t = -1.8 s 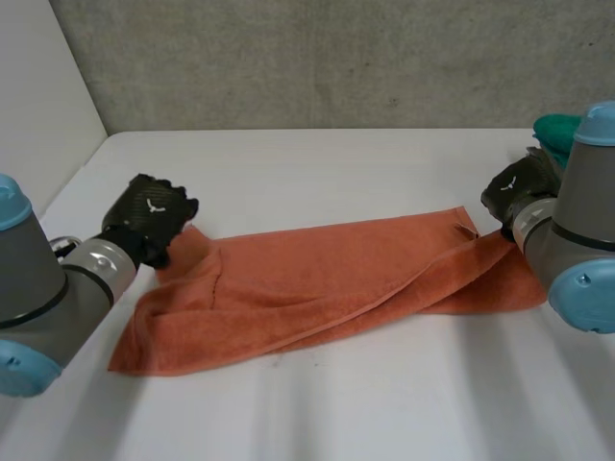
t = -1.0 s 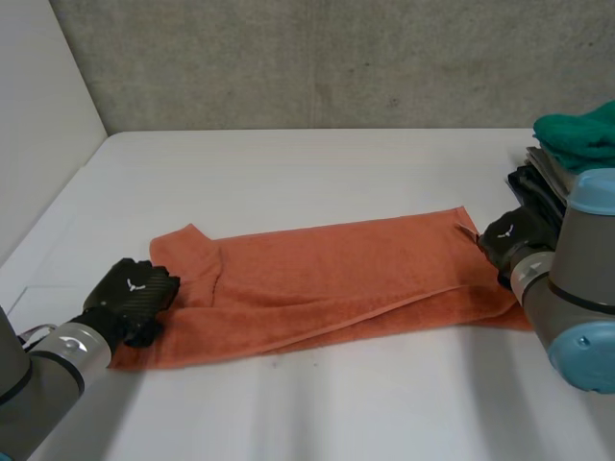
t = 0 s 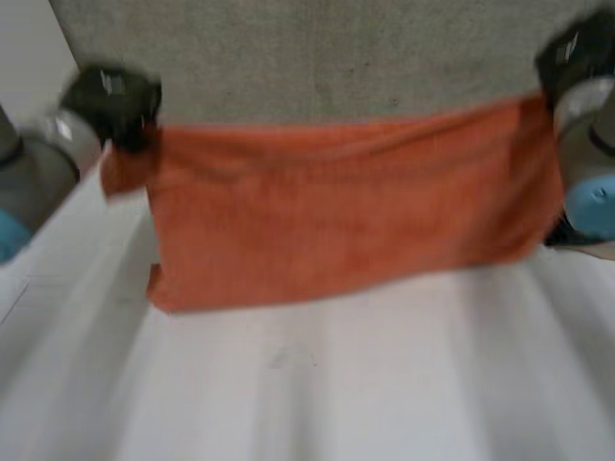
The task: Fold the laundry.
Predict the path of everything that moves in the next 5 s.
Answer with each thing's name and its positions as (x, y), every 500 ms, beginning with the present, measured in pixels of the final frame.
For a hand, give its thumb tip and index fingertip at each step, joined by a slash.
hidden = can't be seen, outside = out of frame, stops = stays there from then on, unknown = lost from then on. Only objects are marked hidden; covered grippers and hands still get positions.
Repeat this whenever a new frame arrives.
orange towel: (341, 204) (322, 92) (322, 235) (326, 233) (332, 229) (338, 227) (341, 243) (341, 280) (341, 317) (358, 111) (355, 75)
left robot hand: (144, 144)/(152, 120) (114, 94)/(119, 66) (164, 283)/(176, 239) (149, 306)/(162, 263) (159, 283)/(174, 247) (175, 266)/(190, 235) (174, 277)/(191, 244) (137, 315)/(160, 278) (101, 353)/(130, 312) (117, 137)/(126, 103) (131, 103)/(136, 72)
right robot hand: (555, 104)/(543, 79) (538, 92)/(531, 60) (503, 263)/(484, 229) (509, 266)/(491, 233) (508, 271)/(490, 239) (507, 276)/(489, 244) (517, 284)/(496, 252) (546, 299)/(517, 266) (575, 313)/(538, 280) (568, 98)/(553, 80) (547, 73)/(539, 57)

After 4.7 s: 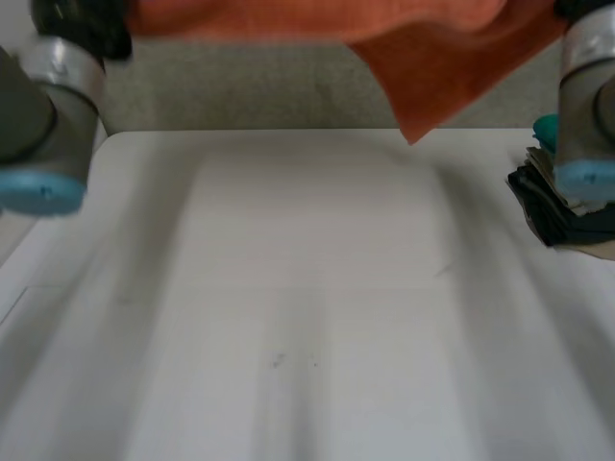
orange towel: (365, 29) (349, 106) (332, 182) (326, 233) (333, 241) (338, 243) (342, 253) (345, 274) (342, 166) (336, 180) (330, 234)
left robot hand: (123, 50)/(125, 19) (137, 138)/(144, 108) (150, 226)/(163, 197) (152, 287)/(171, 250) (163, 296)/(182, 256) (194, 284)/(208, 259) (176, 278)/(189, 257) (127, 291)/(142, 265) (127, 101)/(136, 73) (146, 158)/(160, 125) (167, 289)/(189, 251)
right robot hand: (565, 12)/(559, 0) (536, 114)/(525, 95) (507, 217)/(491, 189) (509, 284)/(484, 250) (534, 299)/(501, 261) (525, 310)/(496, 272) (547, 294)/(517, 258) (604, 245)/(576, 213) (567, 89)/(557, 58) (542, 154)/(529, 124) (526, 281)/(502, 252)

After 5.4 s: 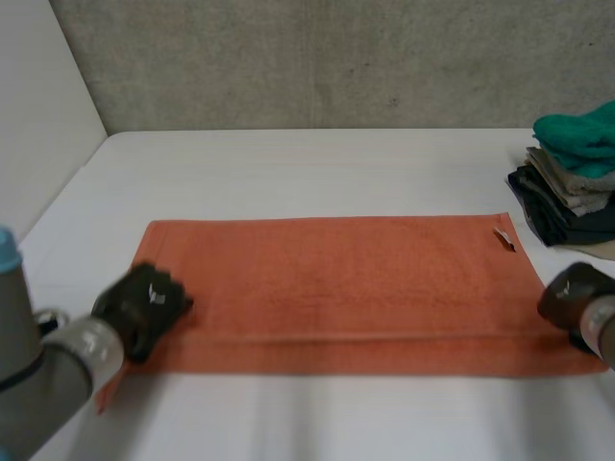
orange towel: (341, 297) (355, 274) (357, 259) (370, 255) (394, 262) (394, 256) (341, 273) (333, 275) (325, 277) (320, 279) (320, 279)
left robot hand: (144, 353)/(183, 309) (182, 273)/(210, 221) (198, 262)/(224, 187) (214, 260)/(238, 171) (226, 268)/(249, 173) (220, 251)/(240, 151) (218, 230)/(236, 127) (247, 242)/(264, 144) (277, 254)/(292, 161) (292, 301)/(306, 213) (278, 294)/(293, 208)
right robot hand: (577, 341)/(544, 311) (546, 287)/(521, 246) (537, 279)/(509, 220) (532, 275)/(503, 206) outside (406, 218)/(367, 168) (343, 276)/(296, 204) (353, 273)/(316, 196) (364, 269)/(337, 188) (357, 285)/(331, 209) (372, 291)/(339, 219)

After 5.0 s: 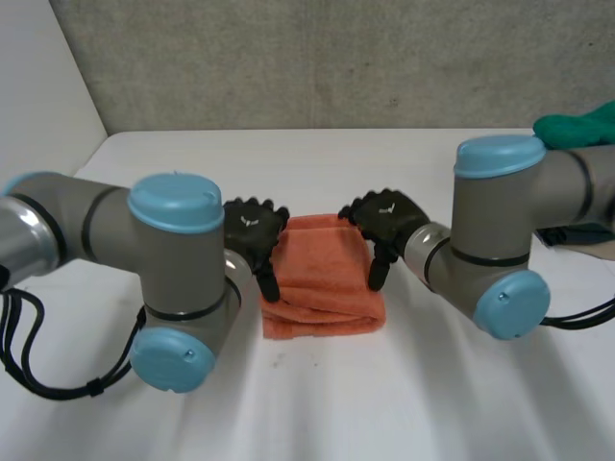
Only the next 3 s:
orange towel: (320, 279) (320, 279) (319, 277) (313, 272) (341, 233) (413, 176) (564, 134)
left robot hand: (274, 298)/(284, 213) (320, 251)/(391, 152) (321, 255)/(395, 158) (321, 259)/(395, 162) (323, 244)/(395, 141) (331, 224)/(402, 113) (353, 228)/(435, 112)
right robot hand: (374, 286)/(341, 215) (357, 345)/(316, 266) (352, 330)/(319, 265) (346, 315)/(319, 260) (374, 249)/(350, 201) (413, 171)/(392, 127) outside

